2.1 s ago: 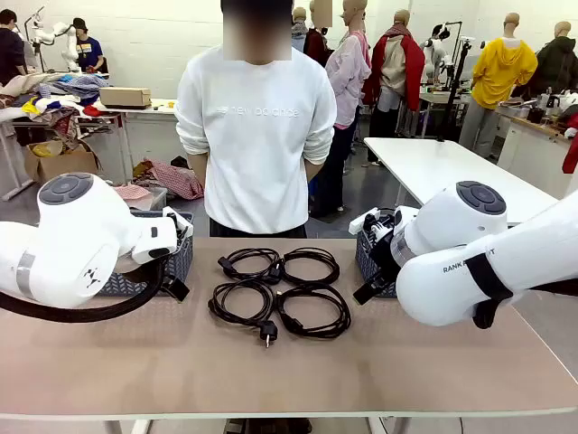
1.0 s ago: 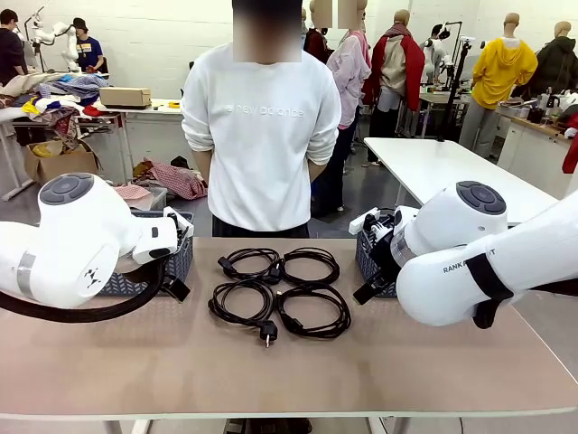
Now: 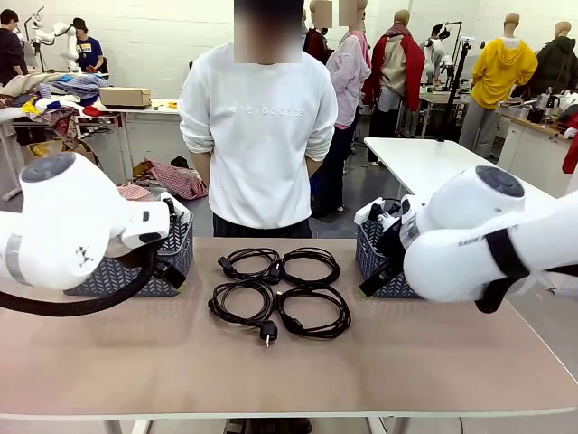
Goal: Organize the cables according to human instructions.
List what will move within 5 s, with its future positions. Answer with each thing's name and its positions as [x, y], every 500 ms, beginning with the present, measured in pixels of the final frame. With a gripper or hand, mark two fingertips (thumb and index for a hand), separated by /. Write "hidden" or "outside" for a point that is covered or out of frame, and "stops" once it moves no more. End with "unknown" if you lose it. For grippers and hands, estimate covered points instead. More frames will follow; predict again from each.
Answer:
hand on the left: outside outside outside [224, 223]/[222, 231] [232, 231]/[228, 240] [219, 229]/[212, 240] [189, 216]/[180, 231] [159, 203]/[147, 221] [150, 202]/[138, 222] [154, 208]/[144, 229] [154, 210]/[145, 231]
robot's left gripper: [180, 286]/[153, 267] [153, 268]/[136, 249] [131, 245]/[117, 229] [132, 236]/[119, 222] [132, 238]/[118, 224] [132, 238]/[118, 224] [132, 238]/[118, 224] [132, 238]/[118, 224] [132, 238]/[118, 224] [132, 238]/[118, 224] [145, 240]/[134, 221]
robot's right gripper: [386, 273]/[362, 293] [413, 248]/[396, 268] [427, 234]/[413, 250] [432, 229]/[419, 244] stops

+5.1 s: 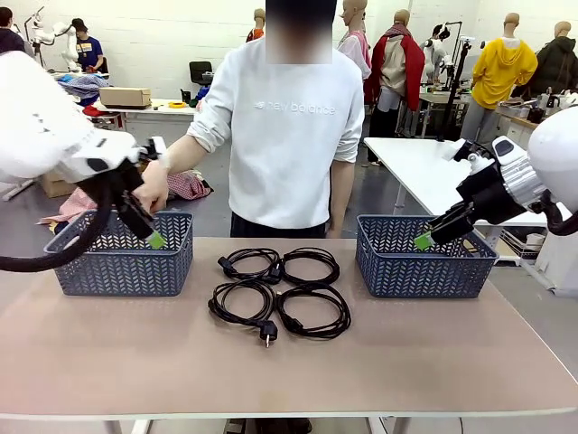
hand on the left: [154, 211]/[145, 231] [151, 213]/[142, 233] [150, 214]/[141, 234] [151, 212]/[142, 232] [151, 210]/[143, 230] [151, 209]/[143, 229] [152, 208]/[144, 228] [154, 207]/[146, 227] [161, 200]/[153, 217] [168, 193]/[159, 207] [187, 195]/[179, 208]
robot's left gripper: [155, 242]/[146, 221] [200, 269]/[202, 241] [224, 294]/[231, 265] [222, 296]/[230, 267] [224, 301]/[232, 272] [229, 320]/[240, 291] [226, 328]/[239, 300] [229, 331]/[240, 303] [235, 327]/[242, 310] [235, 321]/[237, 318] [234, 321]/[236, 316]

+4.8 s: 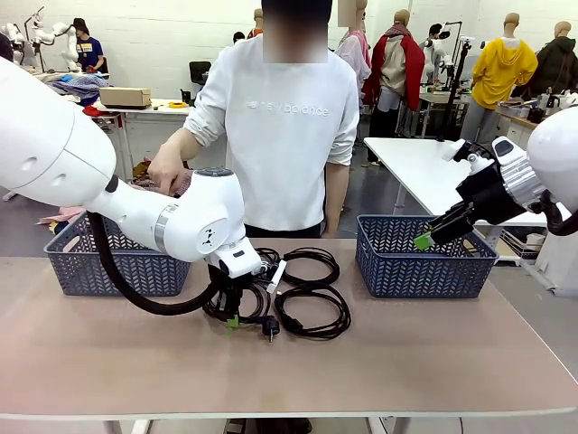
black coiled power cable: [240, 307] [234, 288] [218, 237] [175, 205] [147, 208] [137, 220] [138, 227] [132, 269] stops
hand on the left: [172, 189]/[163, 202] [208, 204]/[202, 218] [227, 229]/[223, 238] [226, 233]/[222, 241] stops
robot's left gripper: [235, 323]/[237, 318] [231, 305]/[232, 301] [217, 247]/[218, 242] [173, 215]/[173, 211] [145, 219]/[145, 214] [137, 229]/[136, 225] [139, 234]/[137, 225] [136, 236]/[131, 218] stops

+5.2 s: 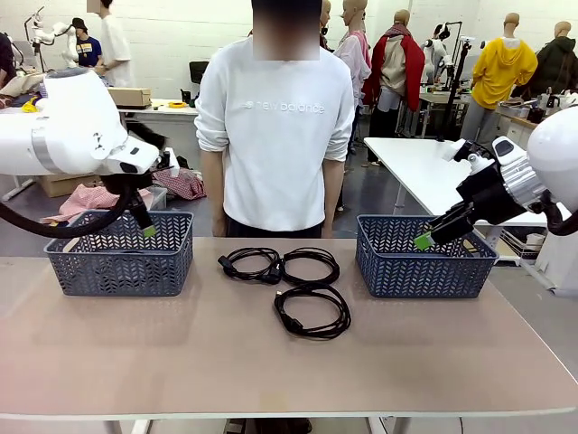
hand on the left: [224, 234]/[221, 241] [225, 235]/[222, 242] [226, 235]/[222, 243] [222, 231]/[215, 241] [192, 213]/[182, 226] [151, 196]/[138, 213] [151, 201]/[140, 221] stops
hand on the right: [321, 236]/[324, 244] [324, 236]/[327, 245] [325, 237]/[329, 245] [323, 237]/[327, 245] [327, 237]/[331, 245] [333, 237]/[337, 246] [335, 238]/[340, 247] [334, 238]/[339, 247] [330, 237]/[335, 246] [326, 237]/[330, 246] [323, 237]/[327, 246]
robot's left gripper: [150, 233]/[141, 211] [182, 239]/[174, 219] [187, 265]/[181, 243] [187, 266]/[182, 243] [187, 266]/[182, 243] [187, 266]/[182, 243] [187, 266]/[182, 243] [188, 265]/[184, 242] [217, 258]/[222, 233] [223, 260]/[231, 238] [226, 259]/[234, 239]

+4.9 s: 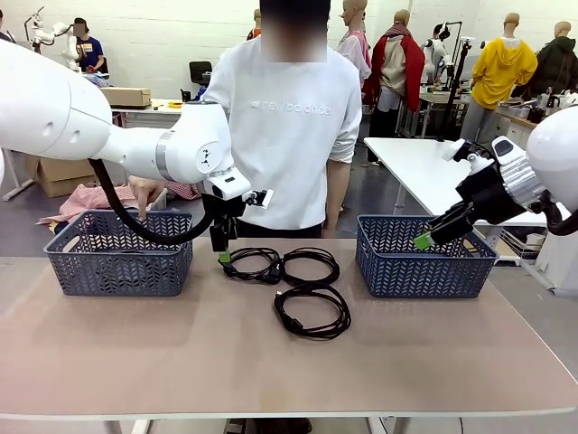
black coiled power cable: [251, 265] [251, 265] [251, 265] [251, 265] [251, 265] [251, 265] [251, 265] [251, 265] [248, 263] [243, 250] [226, 208]
hand on the left: [151, 201]/[143, 221] [152, 201]/[144, 221] [151, 200]/[144, 220] [151, 200]/[144, 220] [153, 201]/[145, 220] [155, 202]/[147, 221] [156, 203]/[148, 222] [156, 203]/[148, 222] [164, 197]/[156, 214] [182, 193]/[174, 208] [210, 217]/[205, 229]
robot's left gripper: [226, 259]/[234, 239] [226, 260]/[234, 239] [234, 275]/[244, 254] [237, 284]/[247, 264] [240, 281]/[250, 261] [241, 281]/[252, 262] [238, 282]/[248, 264] [241, 280]/[246, 272] [242, 277]/[243, 276] [233, 261]/[235, 258] [223, 215]/[224, 212]

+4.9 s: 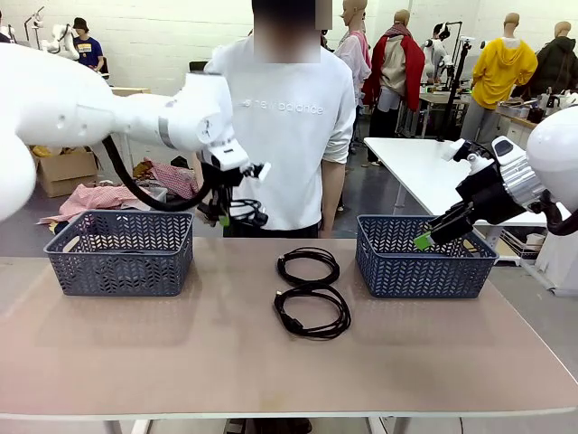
black coiled power cable: [234, 213] [193, 185] [174, 197] [154, 209] [138, 223] [137, 250] [137, 256] stops
hand on the left: [208, 213]/[202, 225] [219, 233]/[215, 242] stops
robot's left gripper: [226, 224]/[228, 221] [188, 199]/[189, 195] [145, 214]/[146, 211] [133, 229]/[133, 225] [136, 232]/[136, 229] [138, 236]/[137, 227] [139, 235]/[137, 218] [139, 237]/[137, 217] [142, 237]/[140, 217] [146, 235]/[143, 216] [166, 223]/[161, 204]

